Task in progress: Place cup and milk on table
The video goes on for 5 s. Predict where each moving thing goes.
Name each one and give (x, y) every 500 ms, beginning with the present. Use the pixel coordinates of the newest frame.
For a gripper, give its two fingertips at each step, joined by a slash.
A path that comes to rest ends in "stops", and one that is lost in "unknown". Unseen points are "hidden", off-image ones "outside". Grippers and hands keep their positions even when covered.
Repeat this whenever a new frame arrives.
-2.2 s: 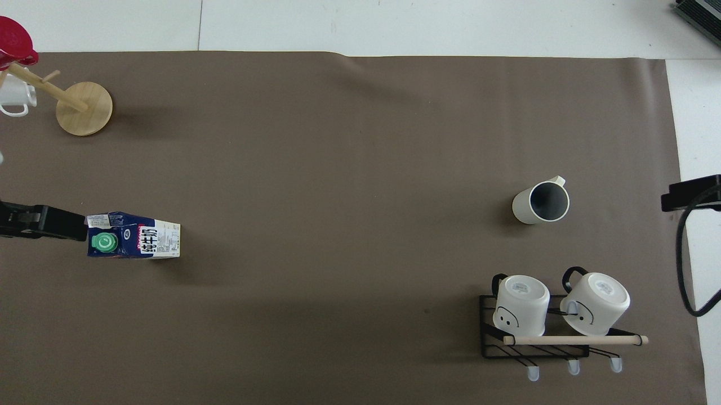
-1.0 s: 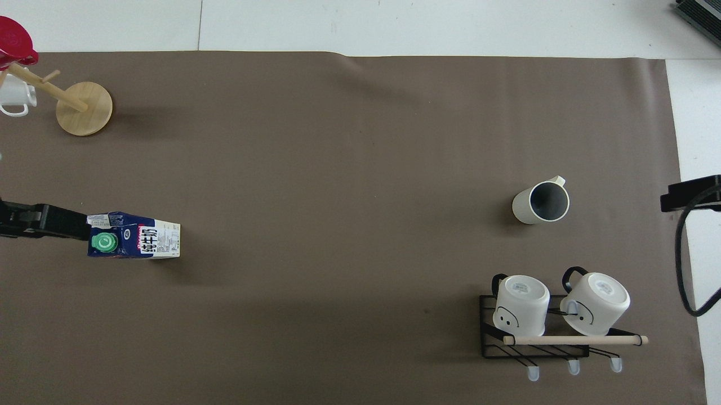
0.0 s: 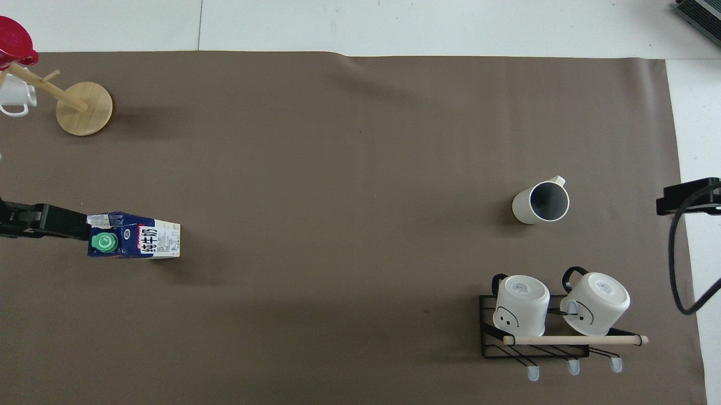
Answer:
white cup with dark inside: (541, 202) (541, 202) (541, 202) (541, 202) (541, 202) (541, 202) (541, 202) (542, 200) (542, 195) (536, 182) (476, 196)
robot's right gripper: outside/(663, 206) (685, 194)/(620, 190) (602, 185)/(548, 181) (565, 189)/(520, 185) (553, 195)/(511, 192) (547, 198)/(505, 195) (537, 198)/(511, 196) (525, 198)/(523, 197) (525, 185)/(523, 185) (521, 172)/(519, 171) (456, 188)/(454, 187)

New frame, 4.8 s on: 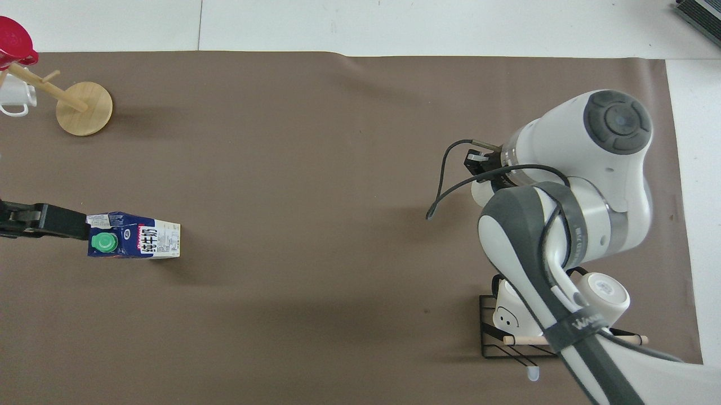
white cup with dark inside: (498, 188) (436, 211) (398, 227) hidden hidden hidden hidden hidden hidden (381, 233) (381, 233)
robot's left gripper: (82, 231)/(14, 231) (83, 232)/(16, 232) (97, 234)/(33, 235) (110, 217)/(51, 219) (126, 223)/(71, 226) (129, 230)/(75, 230) (129, 232)/(76, 232) (136, 235)/(86, 234) (138, 234)/(88, 232) (139, 235)/(89, 233) (136, 234)/(95, 232)
robot's right gripper: (482, 179)/(480, 178) (424, 201)/(422, 200) (380, 215)/(379, 214) (373, 225)/(371, 224) (370, 227)/(368, 226) (369, 228)/(368, 227) (370, 229)/(368, 228) (369, 228)/(367, 227) (373, 230)/(362, 224) (388, 227)/(349, 210) (447, 205)/(401, 192)

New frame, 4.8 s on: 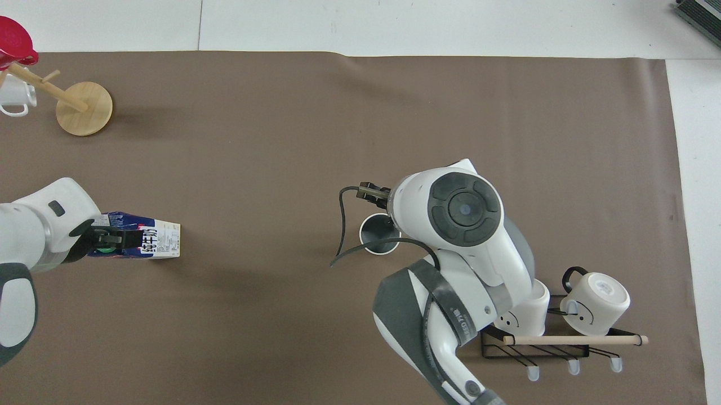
blue milk carton: (134, 236) (135, 235) (131, 233) (153, 231) (206, 229) (261, 231) (291, 227) (302, 226) (311, 225) stops
robot's left gripper: (137, 235)/(92, 232) (132, 234)/(99, 232) (125, 233)/(97, 232) (139, 229)/(109, 229) (208, 227)/(177, 231) (258, 229)/(228, 233) (291, 221)/(263, 224) (309, 223)/(282, 226) (321, 222)/(281, 227) (323, 219)/(274, 225) (301, 217)/(246, 227)
robot's right gripper: (420, 211)/(376, 196) (504, 192)/(455, 180) (606, 194)/(550, 187) (675, 211)/(618, 204) (719, 220)/(661, 214) outside/(699, 200) outside/(674, 199) outside/(671, 197) outside/(672, 199) outside/(672, 207) outside/(675, 207)

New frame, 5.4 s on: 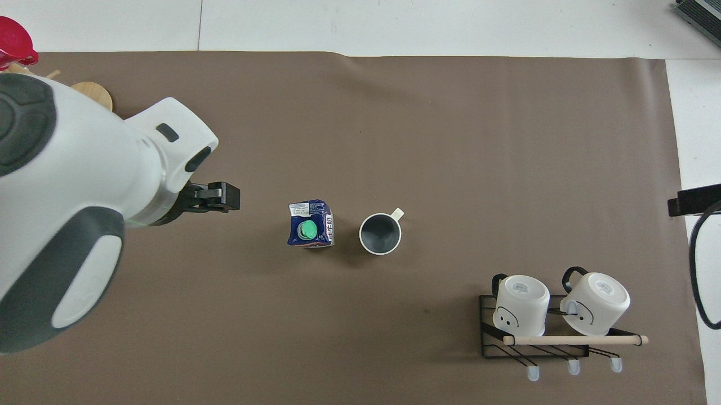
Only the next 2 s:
robot's left gripper: (222, 204)/(159, 207) (150, 197)/(84, 201) (108, 194)/(40, 200) (99, 196)/(31, 203) (105, 201)/(39, 207)

